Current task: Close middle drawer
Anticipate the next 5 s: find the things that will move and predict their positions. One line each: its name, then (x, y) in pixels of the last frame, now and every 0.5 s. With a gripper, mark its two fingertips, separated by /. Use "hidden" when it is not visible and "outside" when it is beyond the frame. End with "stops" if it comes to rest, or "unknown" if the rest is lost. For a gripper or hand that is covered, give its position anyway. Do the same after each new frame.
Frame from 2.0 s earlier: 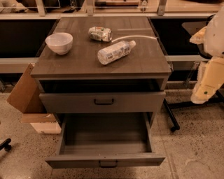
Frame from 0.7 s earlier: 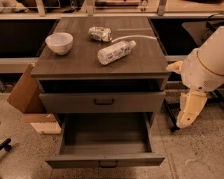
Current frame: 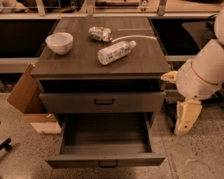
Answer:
robot gripper: (161, 78)/(177, 134) (154, 94)/(171, 147) (147, 110)/(165, 160) (147, 112)/(164, 161) (146, 116)/(163, 165) (141, 125)/(157, 170) (138, 136)/(153, 173) (137, 149)/(144, 169) (137, 155)/(142, 168) (137, 162)/(140, 167) (137, 165)/(139, 169)

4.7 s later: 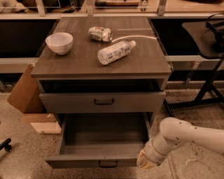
gray drawer with black handle: (106, 141) (106, 141) (106, 141) (106, 139) (106, 137) (105, 136) (105, 133) (105, 131) (105, 127) (105, 124) (105, 121)
robot gripper: (137, 164)/(139, 167) (136, 166)/(139, 169) (136, 169)/(138, 172) (134, 169)/(136, 173) (133, 167)/(135, 171) (133, 164)/(135, 168) (134, 157)/(136, 161) (135, 150)/(136, 154) (135, 144)/(136, 147) (134, 137)/(136, 140) (133, 132)/(135, 135)

